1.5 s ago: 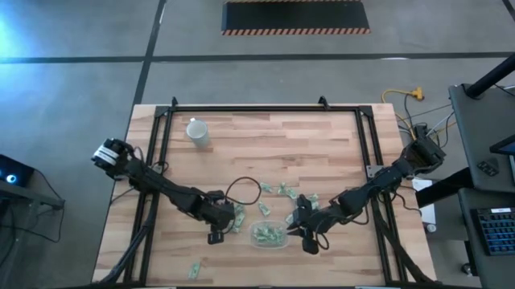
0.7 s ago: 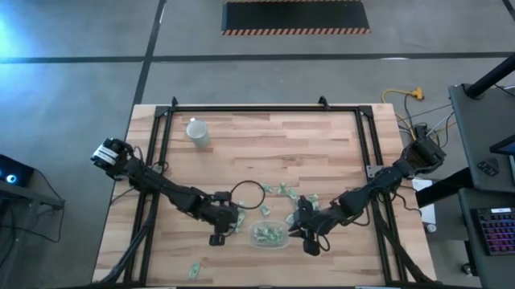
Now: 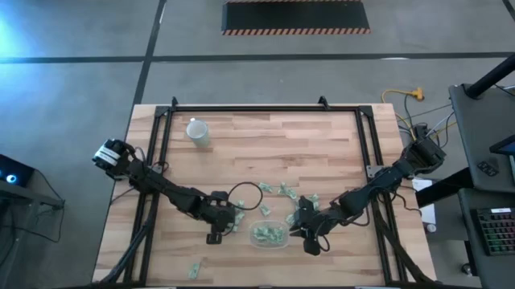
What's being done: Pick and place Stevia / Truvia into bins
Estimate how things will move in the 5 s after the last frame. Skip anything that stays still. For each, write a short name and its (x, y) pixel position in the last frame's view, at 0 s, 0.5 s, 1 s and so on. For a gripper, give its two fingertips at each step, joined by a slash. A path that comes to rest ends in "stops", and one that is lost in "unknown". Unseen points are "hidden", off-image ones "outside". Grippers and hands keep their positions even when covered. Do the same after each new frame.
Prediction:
green sweetener packet: (235, 225) (235, 224) (235, 223) (235, 223) (234, 222) (233, 220) (233, 220) hidden (260, 226) stops
robot's left gripper: (230, 221)/(229, 226) (229, 223)/(229, 223) (234, 221)/(234, 221) (230, 217)/(230, 223) (228, 215)/(228, 220) (227, 218)/(227, 218) (229, 218)/(229, 218) (258, 224)/(258, 225) (260, 221)/(260, 226) (258, 219)/(258, 227) (252, 217)/(252, 225)
robot's right gripper: (290, 234)/(290, 231) (290, 234)/(290, 231) (290, 234)/(290, 231) (290, 234)/(290, 231) (290, 234)/(290, 231) (290, 234)/(290, 231) (290, 234)/(290, 231) (291, 234)/(291, 231) (294, 236)/(293, 233) (312, 227)/(312, 225) (307, 233)/(307, 227)

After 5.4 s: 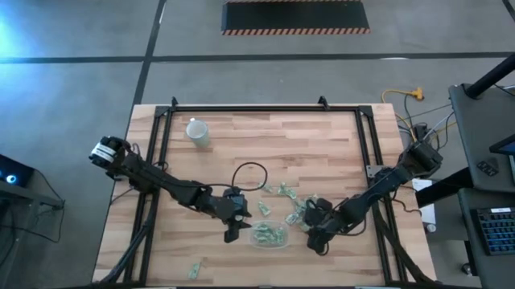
green sweetener packet: (305, 226) (305, 227) (297, 228) (284, 230) (275, 231) stops
robot's left gripper: (251, 216)/(251, 225) (248, 216)/(248, 224) (230, 219)/(231, 227) (230, 216)/(231, 224) (231, 216)/(231, 224) (229, 219)/(229, 227) (205, 253)/(206, 261) (192, 269)/(196, 275) (190, 265)/(195, 270) (194, 266)/(200, 271) (194, 266)/(197, 269)
robot's right gripper: (306, 232)/(308, 224) (307, 226)/(307, 226) (296, 235)/(296, 235) (284, 232)/(284, 232) (279, 234)/(278, 234) (279, 235)/(278, 230) (293, 232)/(292, 227) (296, 227)/(296, 223) stops

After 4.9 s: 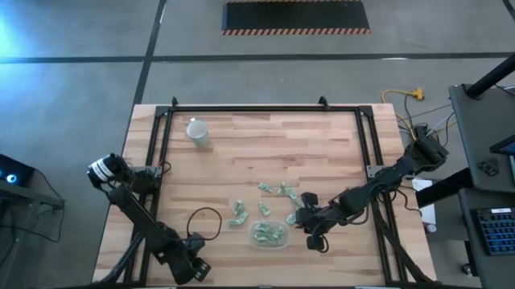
robot's left gripper: (194, 266)/(199, 270) (195, 268)/(195, 268) (218, 250)/(219, 251) (255, 219)/(255, 219) (258, 215)/(258, 215) (260, 222)/(260, 223) (260, 222)/(260, 229) (251, 233)/(251, 240) (242, 232)/(242, 238) stops
robot's right gripper: (296, 227)/(296, 224) (296, 227)/(296, 224) (296, 227)/(296, 224) (297, 226)/(297, 223) (306, 218)/(307, 216) (312, 210)/(313, 207) (316, 207)/(317, 205) (311, 212)/(312, 208) (309, 213)/(311, 207) stops

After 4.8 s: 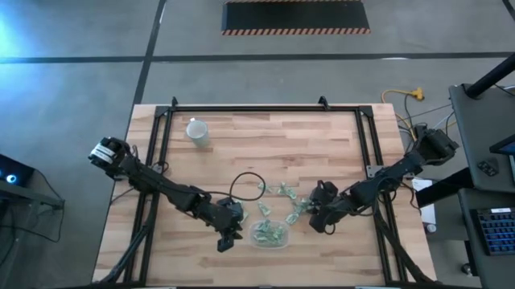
green sweetener packet: (305, 205) (305, 205) (306, 205) (307, 205) (307, 204) (308, 203) (304, 205) (287, 216) (272, 228) (267, 233) (267, 235)
robot's right gripper: (307, 210)/(309, 205) (307, 209)/(308, 204) (309, 206)/(310, 202) (310, 204)/(311, 200) (311, 202)/(312, 200) (314, 203)/(314, 201) (309, 203)/(309, 203) (290, 211)/(290, 211) (274, 229)/(274, 229) (272, 232)/(272, 232) (279, 234)/(279, 227)

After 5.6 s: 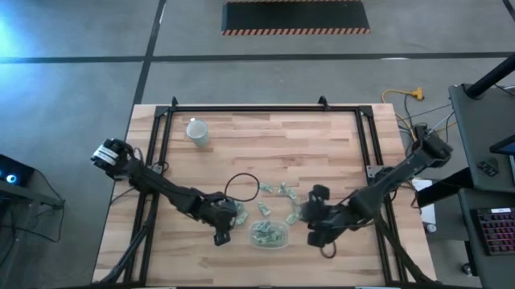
green sweetener packet: (235, 222) (235, 222) (246, 225) (259, 229) (262, 232) stops
green sweetener packet: hidden (324, 211) (324, 211) (324, 211) (324, 212) (323, 212) (323, 213) (319, 215) (315, 218) (311, 222) (291, 228)
robot's left gripper: (232, 220)/(233, 227) (232, 220)/(233, 227) (232, 224)/(232, 224) (258, 227)/(258, 228) (261, 228)/(261, 229) (260, 228)/(260, 234) (257, 228)/(258, 234) (256, 228)/(256, 234) (256, 228)/(256, 235) (247, 236)/(247, 242) (239, 232)/(240, 238)
robot's right gripper: (300, 218)/(300, 212) (318, 211)/(320, 206) (320, 209)/(321, 206) (326, 204)/(328, 201) (322, 207)/(324, 204) (323, 205)/(327, 201) (323, 206)/(328, 203) (317, 214)/(323, 211) (318, 215)/(318, 215) (311, 221)/(311, 220) (291, 221)/(291, 220)

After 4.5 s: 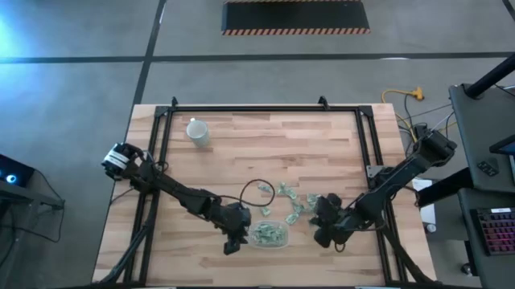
green sweetener packet: (311, 222) (291, 228) (276, 233) stops
green sweetener packet: hidden hidden (239, 208) (239, 208) (239, 208) (240, 208) (239, 207) (239, 206) (238, 205) (246, 214) (260, 234)
robot's left gripper: (247, 236)/(247, 242) (239, 232)/(240, 238) (234, 228)/(235, 234) (234, 228)/(235, 234) (236, 217)/(237, 224) (232, 205)/(235, 211) (234, 206)/(236, 212) (232, 206)/(233, 210) (232, 208)/(232, 208) (249, 216)/(249, 216) (259, 232)/(259, 232)
robot's right gripper: (311, 221)/(311, 220) (291, 221)/(291, 220) (278, 231)/(278, 231) (281, 235)/(281, 233) (279, 233)/(279, 226) (283, 228)/(283, 224) (283, 227)/(283, 224) (283, 227)/(283, 223) (289, 224)/(290, 221) (314, 206)/(315, 204) (319, 199)/(320, 196)

